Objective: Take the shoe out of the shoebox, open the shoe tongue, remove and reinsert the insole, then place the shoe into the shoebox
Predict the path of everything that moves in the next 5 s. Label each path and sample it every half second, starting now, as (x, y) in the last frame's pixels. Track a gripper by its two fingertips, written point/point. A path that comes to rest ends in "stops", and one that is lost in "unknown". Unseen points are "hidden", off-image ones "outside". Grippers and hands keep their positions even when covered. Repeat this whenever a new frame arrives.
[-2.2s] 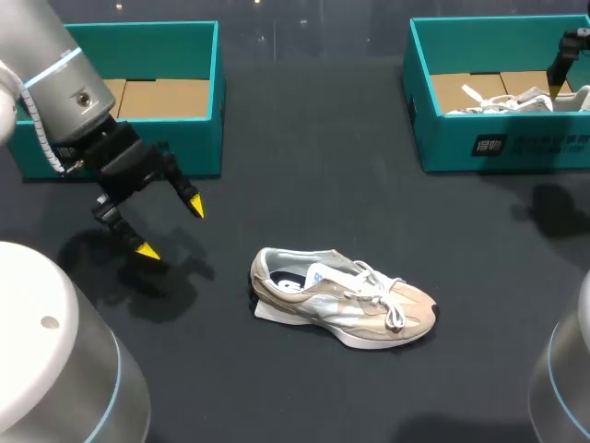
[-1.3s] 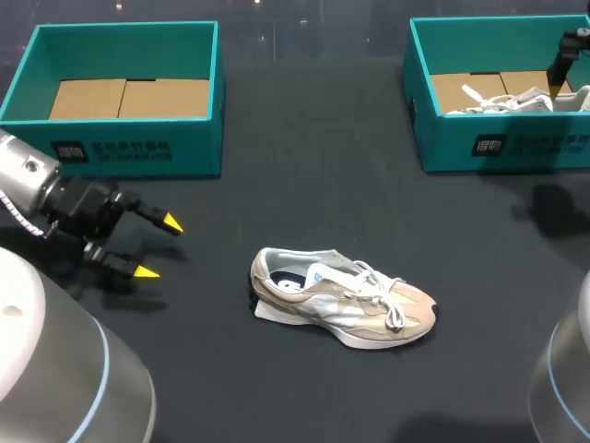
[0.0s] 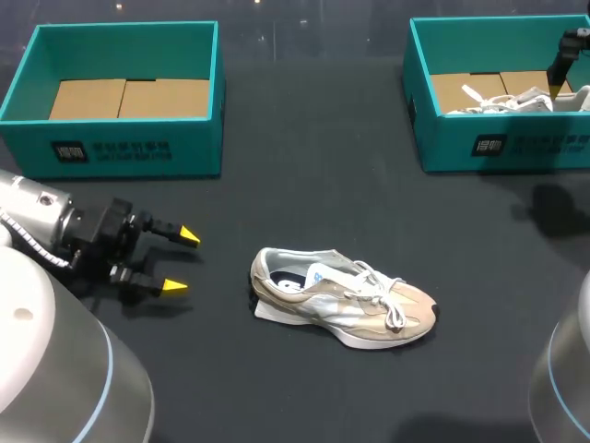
robot's left gripper: (196, 248)/(185, 288) (221, 250)/(208, 290) (238, 258)/(228, 298) (247, 260)/(237, 301) (256, 264)/(246, 304) (265, 267)/(255, 307) (277, 268)/(266, 307) (284, 271)/(273, 309) (289, 273)/(278, 312) (291, 271)/(281, 308) (283, 271)/(277, 309)

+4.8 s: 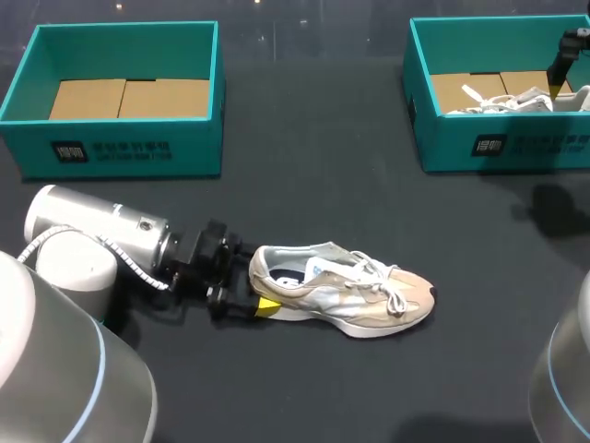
robot's right gripper: (552, 100)/outside (552, 100)/outside (552, 100)/outside (552, 100)/outside (505, 134)/(561, 140) (443, 182)/(500, 190) (386, 203)/(444, 208) (379, 205)/(437, 209) (339, 230)/(397, 232) (320, 247)/(377, 245) (300, 265)/(356, 262)

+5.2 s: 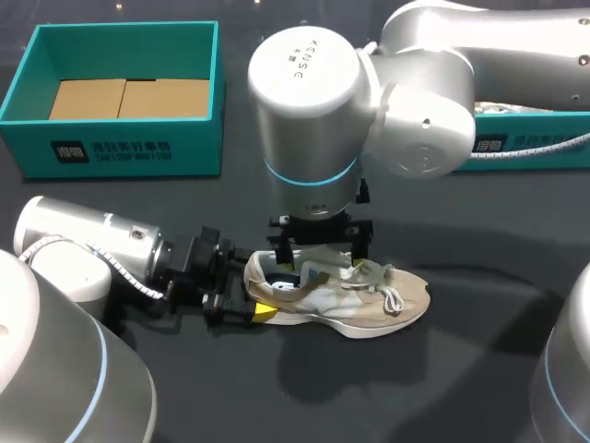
robot's right gripper: (293, 268)/(347, 264) (281, 275)/(334, 267) (292, 280)/(342, 266) (311, 284)/(357, 265) (320, 281)/(364, 258) (307, 283)/(353, 263) (311, 286)/(357, 266) (327, 275)/(350, 266) (330, 280)/(343, 276) (342, 271)/(344, 270) (374, 270)/(376, 270)

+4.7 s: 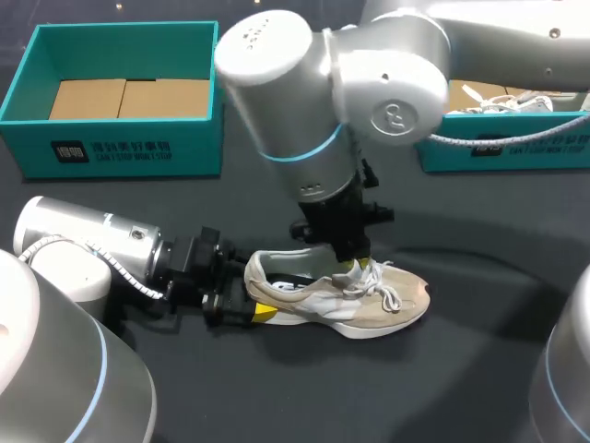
robot's right gripper: (359, 268)/(361, 268) (381, 270)/(383, 270) (388, 269)/(391, 269) (404, 282)/(407, 282) (404, 283)/(439, 288) (406, 260)/(453, 264) (393, 225)/(432, 217) (350, 222)/(351, 221) (326, 236)/(326, 235) (297, 253)/(297, 253) (294, 270)/(294, 270)

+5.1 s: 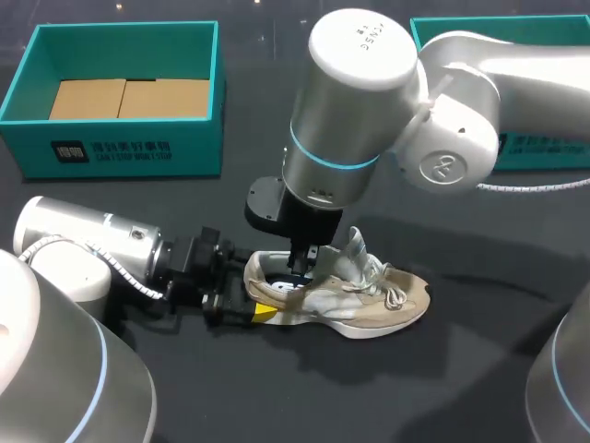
black insole with white logo: (336, 299) (336, 299) (336, 299) (336, 299) (336, 299) (336, 299) (337, 299) (338, 298) (339, 295) (333, 288) (310, 279)
robot's right gripper: (294, 273)/(294, 273) (295, 274)/(295, 273) (294, 282)/(294, 282) (312, 288)/(312, 288) (321, 298)/(328, 278) (319, 310)/(325, 291) (320, 313)/(322, 307) (322, 310)/(322, 307) (330, 294)/(330, 291) (326, 281)/(326, 279) (298, 274)/(297, 271)

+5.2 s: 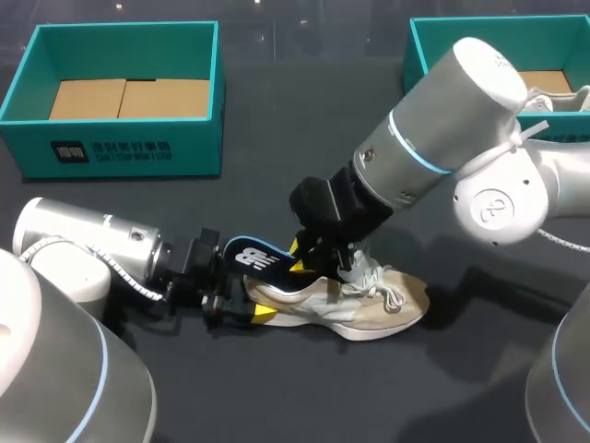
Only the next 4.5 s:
black insole with white logo: (301, 275) (298, 273) (298, 273) (297, 274) (288, 270) (272, 260) (263, 240) (267, 212) (294, 196) (329, 175)
robot's right gripper: (294, 273)/(292, 265) (293, 273)/(291, 252) (289, 275)/(287, 256) (278, 278)/(277, 266) (265, 273)/(264, 271) (256, 265)/(255, 262) (220, 231)/(219, 228) (246, 224)/(245, 220) (269, 188)/(269, 185) (309, 151)/(309, 148)

